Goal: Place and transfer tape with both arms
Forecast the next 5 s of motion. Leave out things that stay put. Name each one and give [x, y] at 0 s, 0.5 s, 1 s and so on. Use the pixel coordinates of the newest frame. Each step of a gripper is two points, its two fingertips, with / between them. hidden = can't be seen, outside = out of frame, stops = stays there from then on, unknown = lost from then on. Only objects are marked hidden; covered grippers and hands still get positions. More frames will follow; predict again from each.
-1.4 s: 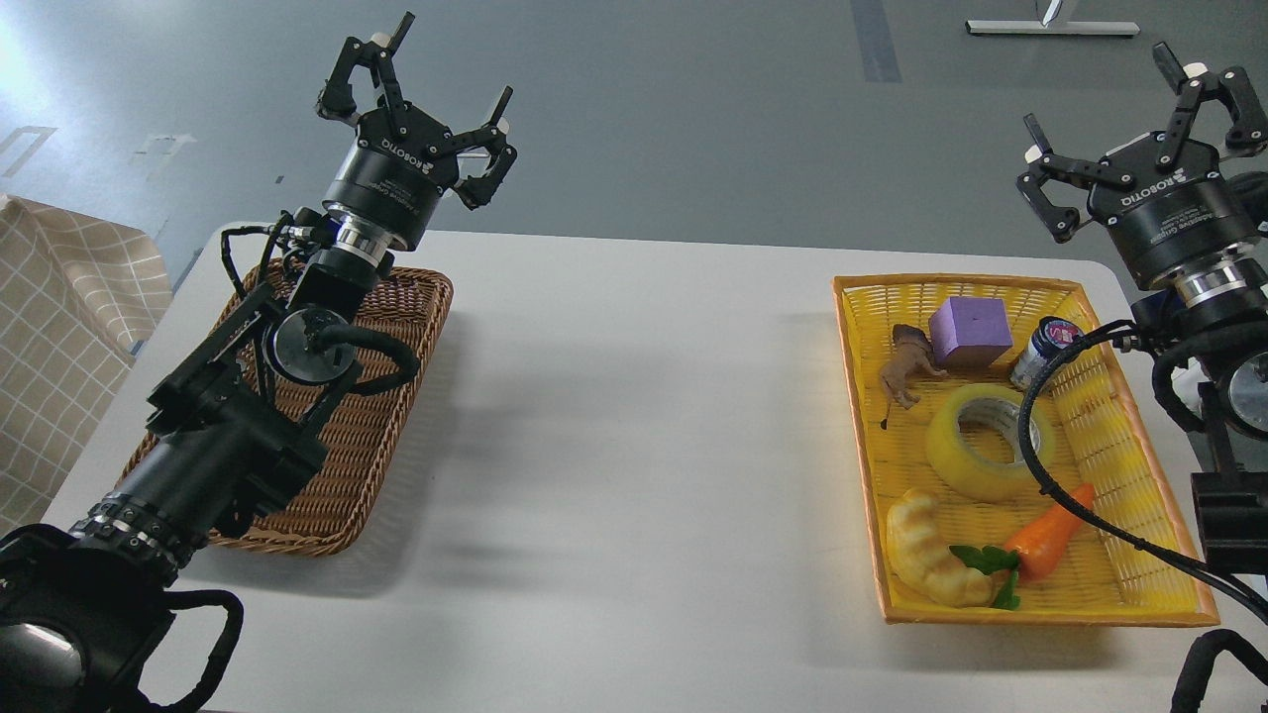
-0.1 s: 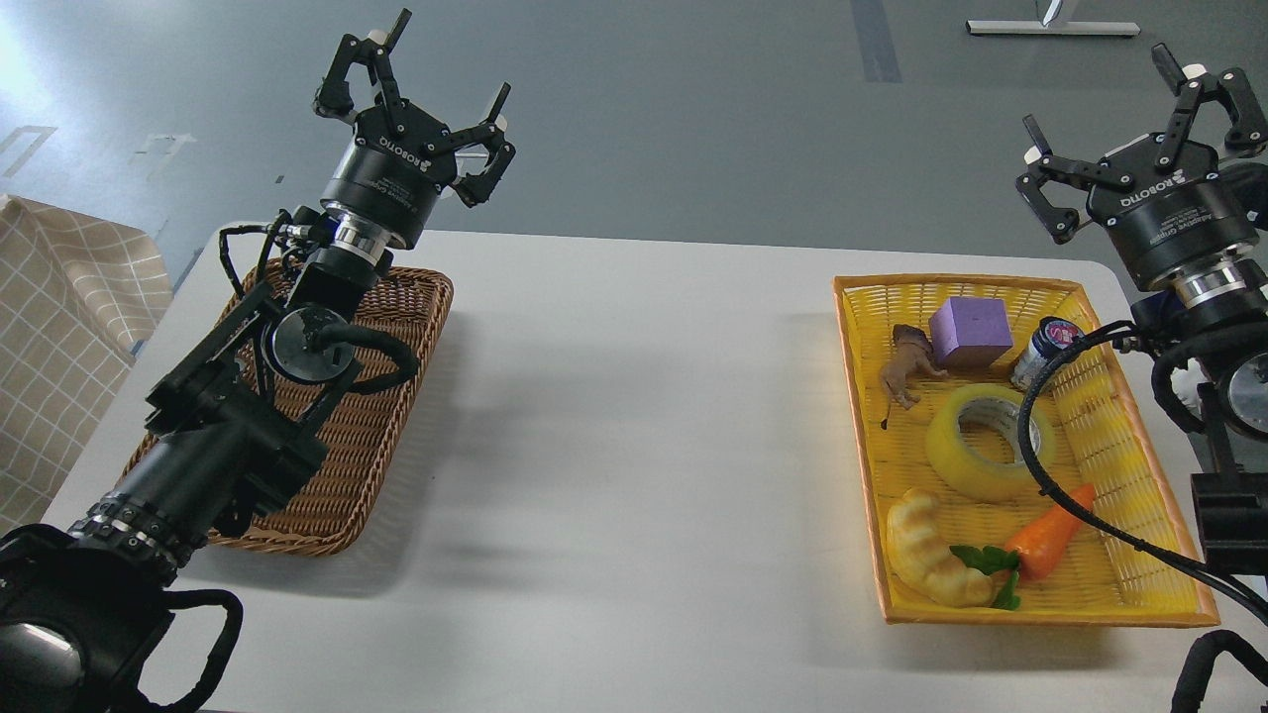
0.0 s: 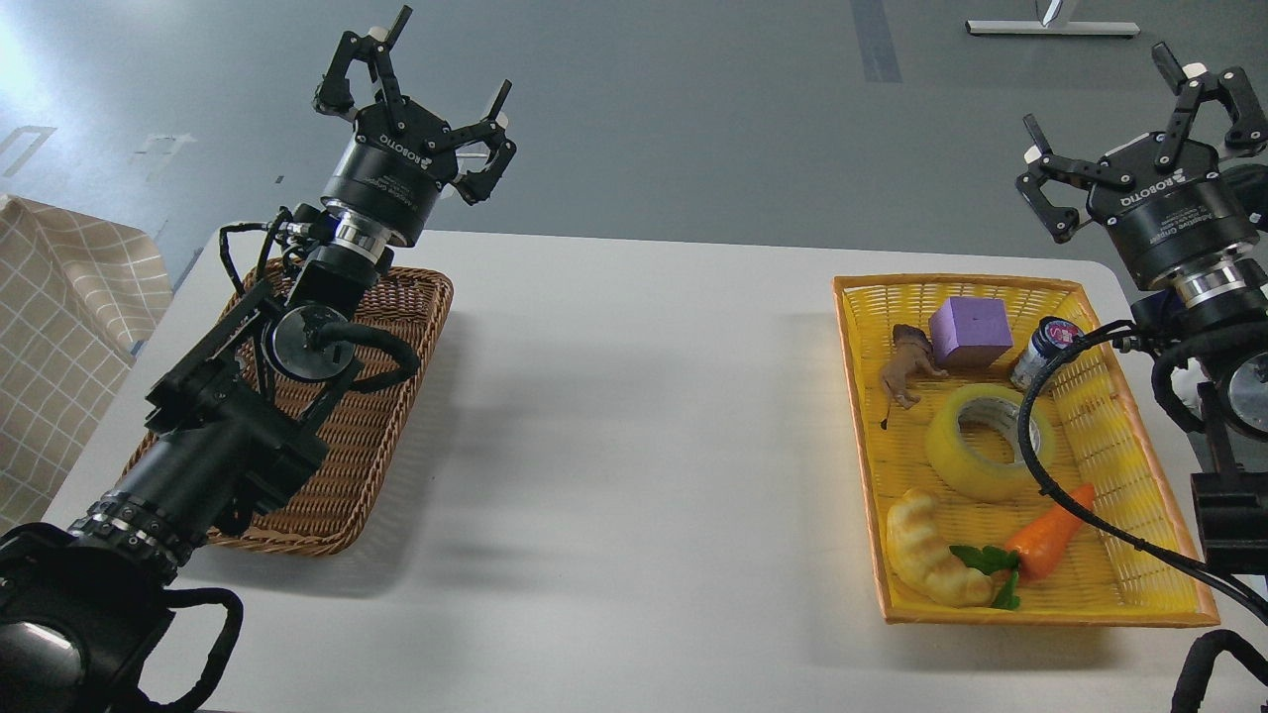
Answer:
robot's right gripper: [1160, 47]/[1039, 111] [1159, 47]/[1038, 111] [1159, 49]/[1038, 113] [1159, 50]/[1038, 114] [1159, 50]/[1038, 114] [1152, 51]/[1032, 115] [1152, 51]/[1032, 115] [1157, 49]/[1038, 117] [1176, 52]/[1065, 136] [1206, 66]/[1127, 169] [1219, 71]/[1186, 173]

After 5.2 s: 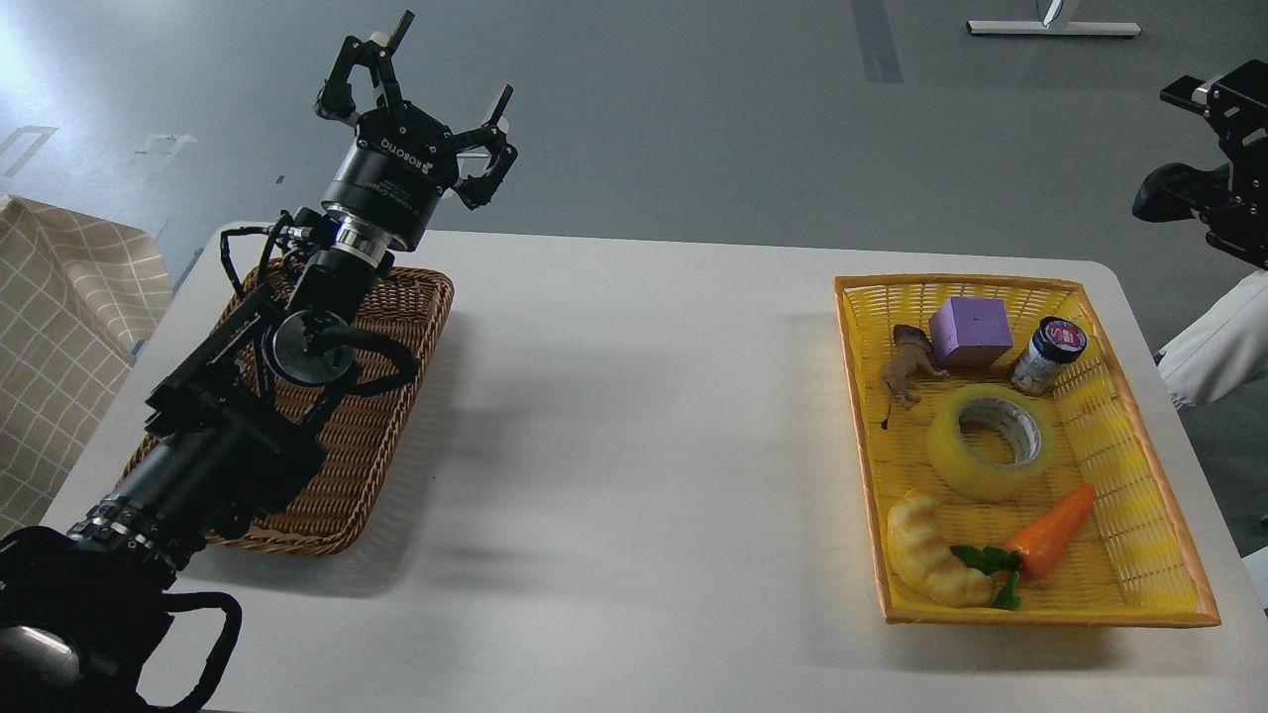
yellow tape roll: [991, 440] [991, 440] [991, 440] [991, 440] [991, 440] [991, 440] [991, 440] [991, 440] [988, 425] [982, 383] [903, 262]
robot's right gripper: [1175, 84]/[1170, 175] [1160, 123]/[1194, 194] [1099, 189]/[1157, 234] [1042, 269]/[1115, 287] [1024, 310]/[1102, 315] [994, 368]/[1071, 359] [1009, 393]/[1084, 382] [999, 426]/[1067, 416] [1001, 436]/[1025, 432] [1018, 388]/[1018, 388] [963, 212]/[963, 212]

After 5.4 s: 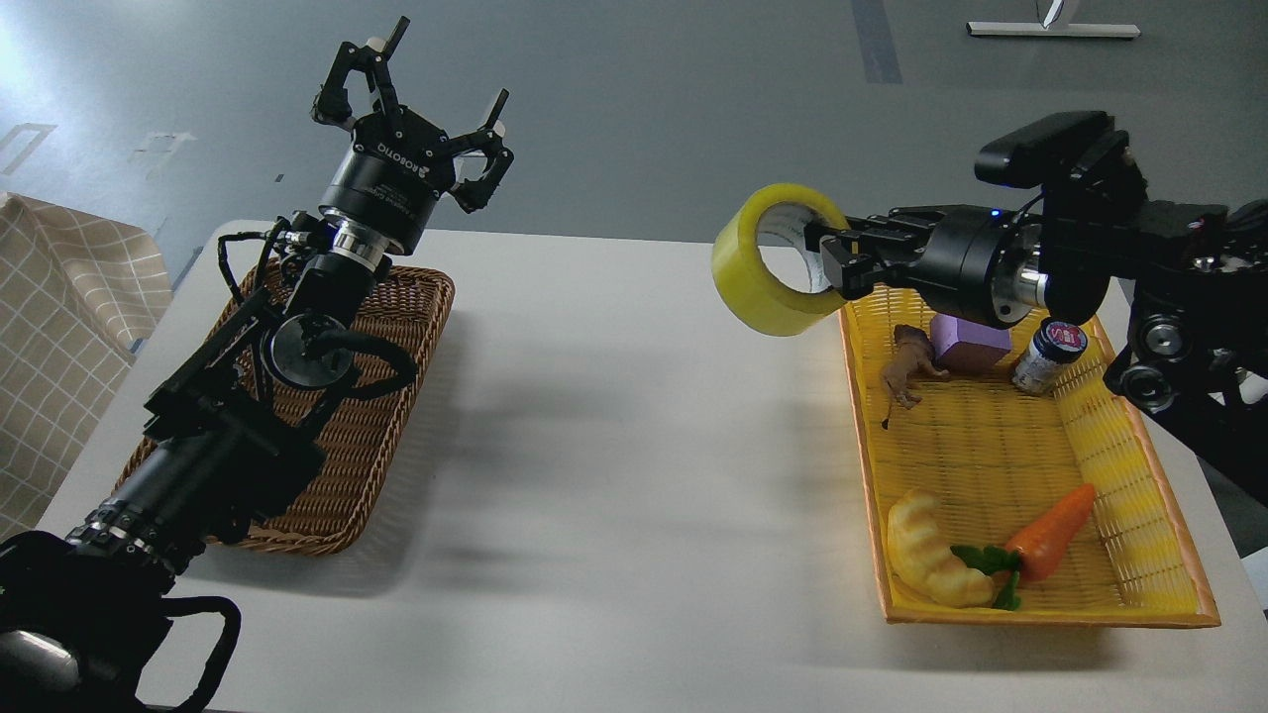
yellow tape roll: [783, 259] [694, 376] [674, 401] [665, 419] stops
robot's left gripper: [402, 25]/[494, 89] [394, 23]/[487, 87] [392, 28]/[485, 91] [394, 36]/[486, 99] [395, 37]/[487, 99] [395, 53]/[484, 114] [396, 58]/[484, 120] [391, 59]/[479, 121] [381, 54]/[470, 116] [407, 59]/[487, 129] [513, 18]/[557, 100]
robot's right gripper: [812, 238]/[812, 238] [719, 344]/[719, 344] [694, 389]/[694, 389] [686, 395]/[687, 394] [654, 402]/[716, 367] [675, 277]/[745, 256] [806, 72]/[826, 148] outside outside/[1058, 58] [1117, 35]/[994, 101] [1132, 40]/[1005, 102]

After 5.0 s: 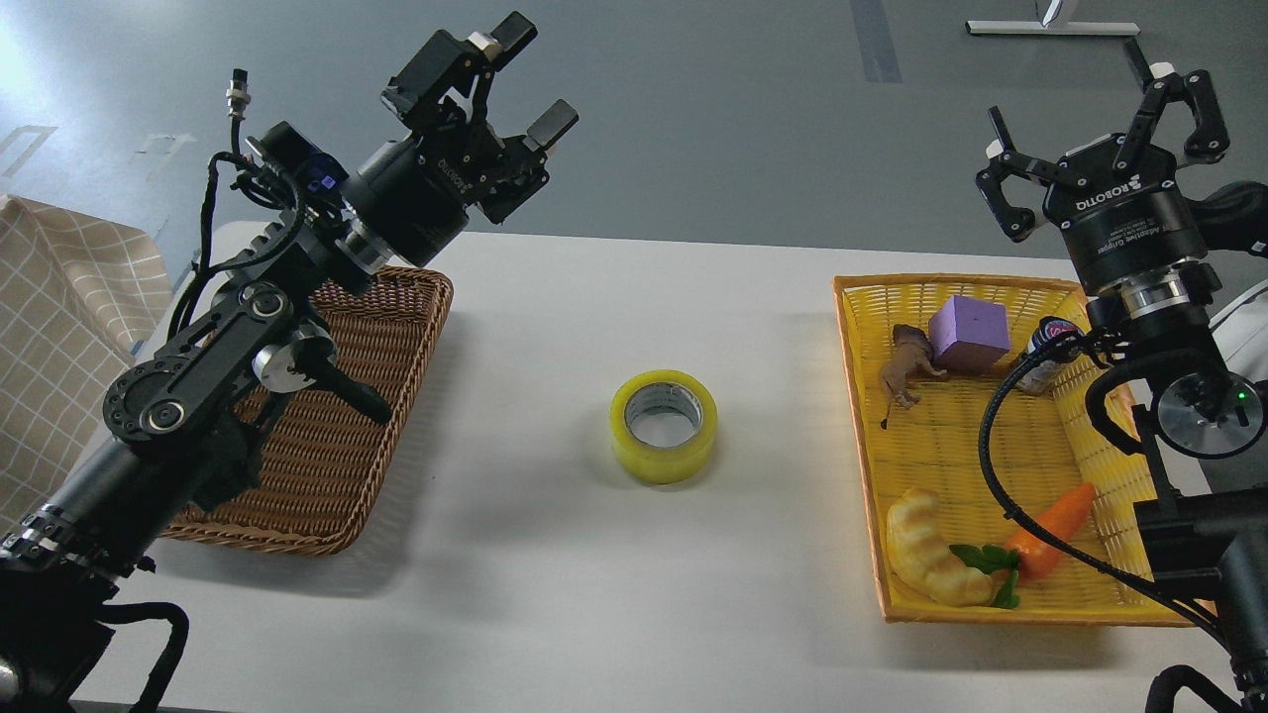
yellow tape roll: [664, 426] [664, 426] [664, 426] [664, 426] [664, 426] [664, 426] [664, 426] [664, 426] [664, 426] [659, 422] [692, 368]
robot's left gripper: [517, 20]/[560, 101] [634, 151]/[613, 178] [674, 286]/[623, 259] [672, 321]/[614, 279] [662, 368]/[605, 323] [679, 391]/[622, 348] [676, 399]/[620, 360] [658, 397]/[609, 365] [650, 397]/[614, 375] [630, 390]/[630, 390] [665, 342]/[665, 342]
robot's right gripper: [1131, 41]/[1005, 103] [1129, 78]/[1007, 136] [1135, 87]/[1013, 144] [1131, 91]/[1010, 148] [1131, 96]/[1010, 153] [1128, 107]/[1009, 163] [1126, 113]/[1007, 168] [1129, 118]/[1010, 172] stops

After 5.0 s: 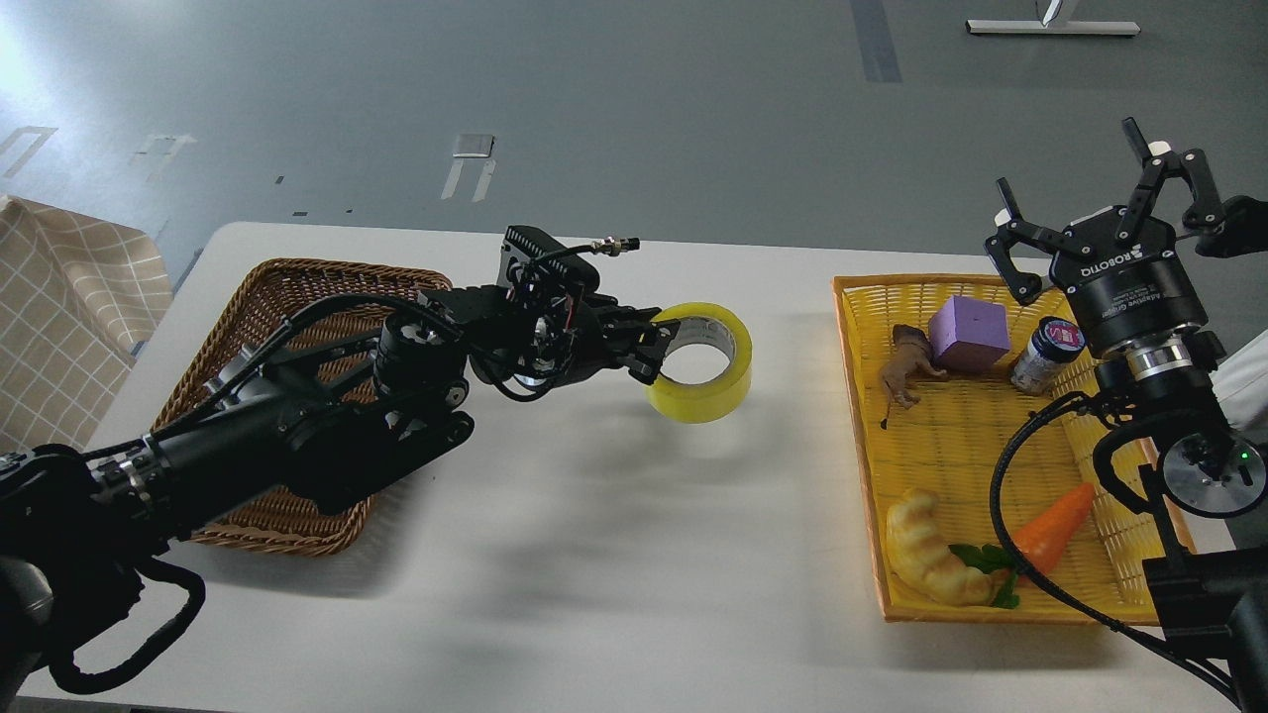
yellow tape roll: [695, 362] [592, 282] [426, 272] [355, 332] [305, 372] [289, 387] [286, 393] stops
robot's left gripper: [667, 329]/[667, 329] [540, 227]/[540, 227] [384, 240]/[384, 240] [324, 299]/[324, 299] [274, 331]/[274, 331] [254, 351]/[254, 351] [252, 357]/[252, 357] [274, 368]/[218, 343] [270, 234]/[204, 235] outside/[325, 43] outside
robot's right gripper: [1130, 122]/[1012, 176] [1131, 126]/[1013, 179] [1128, 127]/[1010, 179] [1126, 128]/[1009, 180] [1127, 128]/[1009, 180] [1124, 130]/[1007, 182] [1125, 132]/[1008, 184] [1125, 132]/[1008, 184] [1125, 130]/[1008, 183] [1139, 118]/[1019, 172] [1164, 65]/[1036, 127]

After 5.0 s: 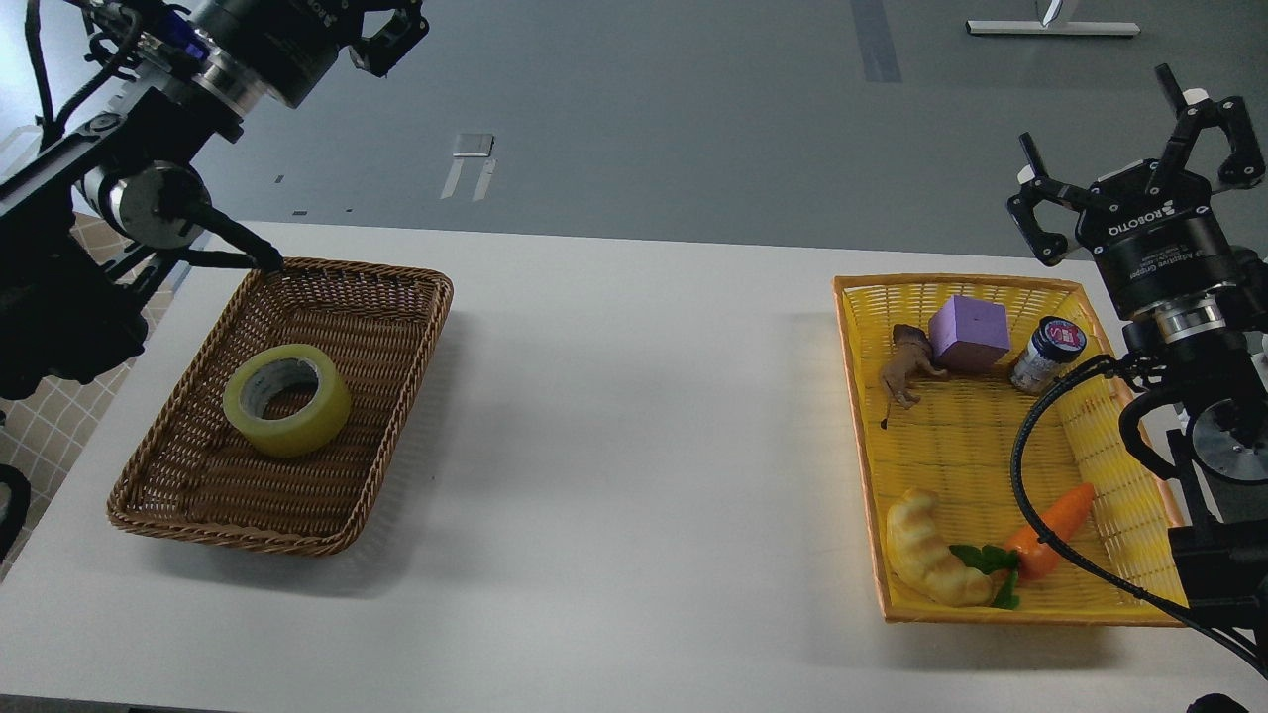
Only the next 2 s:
robot's left gripper: outside outside/[524, 13] outside/[576, 59] outside/[535, 56] outside/[497, 26]
robot's right gripper: [1163, 67]/[1036, 129] [1171, 17]/[1038, 85] [1152, 17]/[1027, 85] outside/[991, 62] outside/[981, 69]

